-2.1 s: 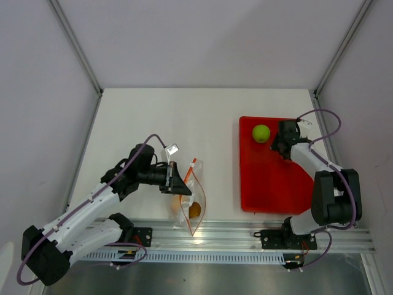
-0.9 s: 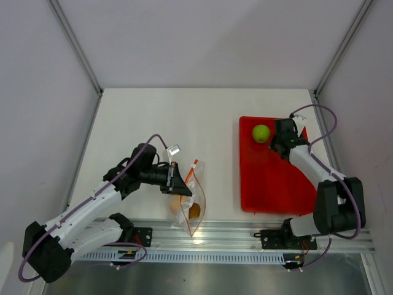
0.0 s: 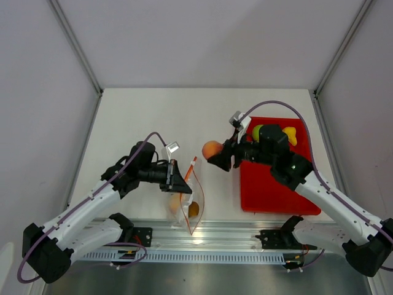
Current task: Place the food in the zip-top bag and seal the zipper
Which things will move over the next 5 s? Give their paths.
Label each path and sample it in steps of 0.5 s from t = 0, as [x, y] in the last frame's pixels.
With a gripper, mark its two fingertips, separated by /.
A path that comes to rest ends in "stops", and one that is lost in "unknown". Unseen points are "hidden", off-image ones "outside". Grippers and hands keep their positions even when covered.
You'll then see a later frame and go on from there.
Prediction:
peach: [212, 151] [192, 179] [192, 191] [198, 188] [200, 187] [176, 201] stops
green apple: [261, 133] [261, 133] [261, 133] [261, 133] [261, 133] [261, 133] hidden [261, 133] [261, 133] [255, 132] [252, 131]
orange fruit: [177, 204] [177, 203] [176, 203] [173, 205] stops
robot's right gripper: [209, 159]/[216, 149] [193, 188]/[193, 176] [194, 200]/[196, 188] [199, 196]/[203, 185] [200, 194]/[206, 180] [199, 190]/[208, 173] [219, 146]/[242, 135] [261, 128]/[285, 130] [274, 134]/[295, 134] [274, 132]/[293, 131] [283, 133]/[295, 133]

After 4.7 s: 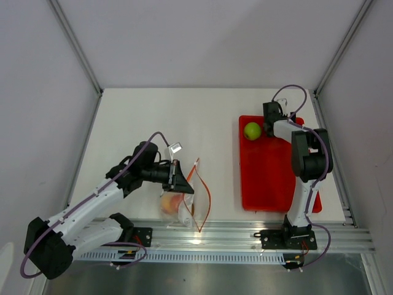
yellow pear: hidden hidden hidden [259, 138] [219, 152] [191, 182] [187, 198] [190, 203] [193, 209] [192, 212] [192, 212]
robot's right gripper: [278, 133]/[296, 132] [283, 133]/[294, 133] [277, 132]/[289, 132] [255, 136]/[268, 136] [216, 153]/[225, 145] [183, 197]/[185, 182] [188, 207]/[189, 193] [189, 210]/[191, 194] [189, 212]/[193, 189] [195, 186]/[208, 164] [232, 146]/[256, 142]

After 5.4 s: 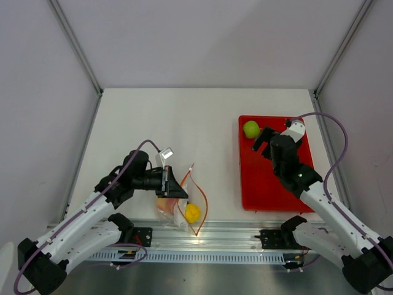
green apple: [251, 129] [251, 129] [251, 129] [251, 129] [251, 129] [251, 129] [252, 134] [252, 138] [256, 148] [226, 183] [201, 203]
robot's right gripper: [257, 138]/[278, 146] [260, 133]/[274, 147] [250, 129]/[260, 142] [246, 130]/[255, 143] [243, 124]/[252, 137] [245, 123]/[252, 135] [245, 127]/[252, 138] [244, 131]/[254, 140] [247, 148]/[260, 148] [218, 194]/[225, 181] [195, 214]/[204, 199]

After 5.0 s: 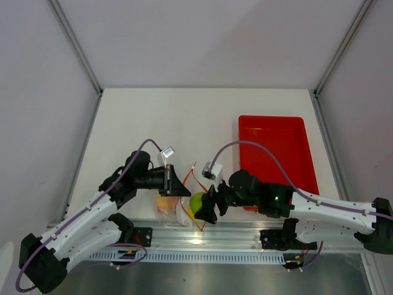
clear zip-top bag with orange zipper: [182, 201] [182, 200] [184, 200] [188, 203] [189, 207] [186, 213] [185, 215] [185, 217] [186, 214] [189, 208] [189, 207]
peach: [170, 202] [170, 202] [169, 201] [179, 192] [185, 188] [183, 193] [183, 194] [182, 195] [190, 191] [204, 182] [220, 207]
yellow pear: [195, 211] [195, 210] [196, 209] hidden hidden hidden hidden hidden hidden [192, 219] [180, 220]
green apple: [201, 203] [202, 200] [202, 206] [200, 213] [198, 220] [195, 226] [194, 229] [193, 231] [191, 229] [185, 223] [165, 209]
orange fruit: [163, 203] [163, 203] [163, 203] [170, 201] [173, 202] [169, 208] [169, 209] [170, 210] [179, 204] [190, 195] [204, 205]
brown kiwi: hidden hidden hidden hidden [190, 209] [186, 215] [186, 217] [185, 218] [192, 214] [200, 206] [198, 221]
robot's left gripper: [191, 194]/[191, 194] [191, 194]/[191, 194] [191, 193]/[191, 193] [187, 195]/[187, 195] [184, 197]/[184, 197] [182, 202]/[182, 202] [180, 204]/[180, 204] [181, 204]/[181, 204] [181, 204]/[181, 204] [181, 199]/[182, 199] [177, 181]/[183, 183]
robot's right gripper: [195, 215]/[204, 199] [192, 206]/[206, 189] [191, 202]/[206, 186] [200, 181]/[221, 172] [214, 184]/[233, 170] [211, 191]/[217, 176] [203, 191]/[204, 176] [196, 192]/[195, 177] [191, 191]/[191, 191] [194, 187]/[194, 187] [202, 189]/[202, 189]

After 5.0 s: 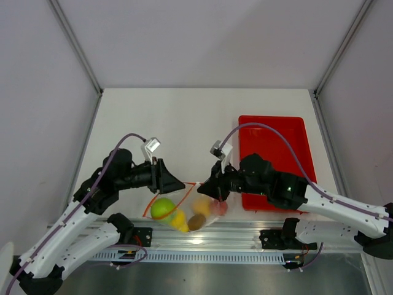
clear zip-top bag with orange zipper: [187, 208] [207, 201] [216, 197] [217, 194] [219, 190] [218, 192] [217, 193] [216, 194] [215, 195] stops
peach: [219, 208] [233, 204] [240, 202] [239, 201] [237, 199] [238, 199] [238, 199] [236, 200] [235, 201] [237, 198] [237, 193]
yellow pear: [179, 221] [196, 211] [205, 206] [206, 203] [205, 199] [205, 201] [204, 203] [203, 205] [202, 206] [205, 208] [209, 210]
green apple: [163, 210] [180, 199] [188, 194] [189, 191] [191, 186] [189, 190] [187, 193] [186, 195] [185, 196] [187, 201] [189, 207]
orange fruit: [203, 206] [215, 199] [222, 195] [225, 192] [229, 188] [229, 189] [227, 190] [226, 191] [225, 192] [223, 192] [221, 191]
brown kiwi: [196, 222] [213, 214] [221, 209] [222, 207] [221, 205] [221, 205] [221, 206] [220, 208] [219, 209] [221, 208] [224, 206]
robot's left gripper: [180, 183]/[185, 185] [168, 170]/[176, 178] [189, 165]/[194, 176] [194, 162]/[199, 165] [188, 155]/[199, 163] [202, 163]/[209, 175] [209, 167]/[211, 174] [212, 169]/[213, 175] [213, 172]/[214, 176] [213, 176]/[213, 177] [210, 178]/[210, 178]
robot's right gripper: [198, 189]/[198, 189] [212, 188]/[212, 188] [213, 188]/[213, 188] [222, 174]/[222, 174] [219, 172]/[219, 172] [216, 177]/[216, 177] [213, 181]/[213, 181] [213, 181]/[213, 181] [212, 182]/[212, 182] [213, 183]/[213, 183] [214, 178]/[214, 178]

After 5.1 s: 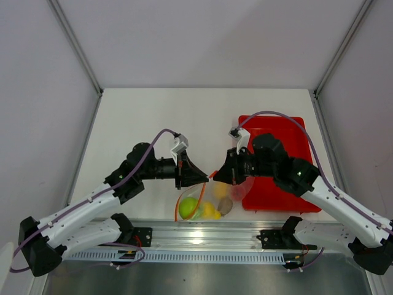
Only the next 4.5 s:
clear zip-top bag with orange zipper: [212, 197] [207, 199] [192, 204] [180, 212] [182, 211] [185, 208] [192, 207] [199, 197] stops
peach: [237, 192] [230, 197] [217, 202] [205, 210] [207, 208] [209, 206] [211, 205] [215, 210] [216, 208] [217, 206]
yellow pear: [209, 211] [200, 213] [188, 217] [176, 222] [177, 222] [181, 220] [187, 219] [182, 201] [183, 202] [184, 204]
green apple: [190, 208] [181, 209] [171, 212] [162, 213] [163, 212] [168, 210] [175, 208] [176, 186] [174, 187] [176, 191]
orange fruit: [221, 191] [214, 193] [200, 199] [188, 206] [189, 206] [192, 204] [195, 203] [202, 197] stops
brown kiwi: [225, 206] [217, 210] [203, 215] [189, 221] [191, 222] [195, 219] [200, 218] [193, 211] stops
robot's left gripper: [208, 178]/[209, 179] [198, 186]/[198, 186] [186, 193]/[186, 194] [184, 195]/[184, 195] [184, 197]/[184, 197] [172, 183]/[179, 192] [176, 179]/[183, 189] [182, 175]/[189, 181] [164, 175]/[172, 178] [182, 184]/[185, 187]
robot's right gripper: [214, 177]/[214, 177] [211, 175]/[211, 175] [200, 185]/[204, 180] [199, 197]/[203, 181] [195, 196]/[195, 194] [205, 189]/[205, 189] [206, 187]/[206, 187] [200, 183]/[200, 183] stops

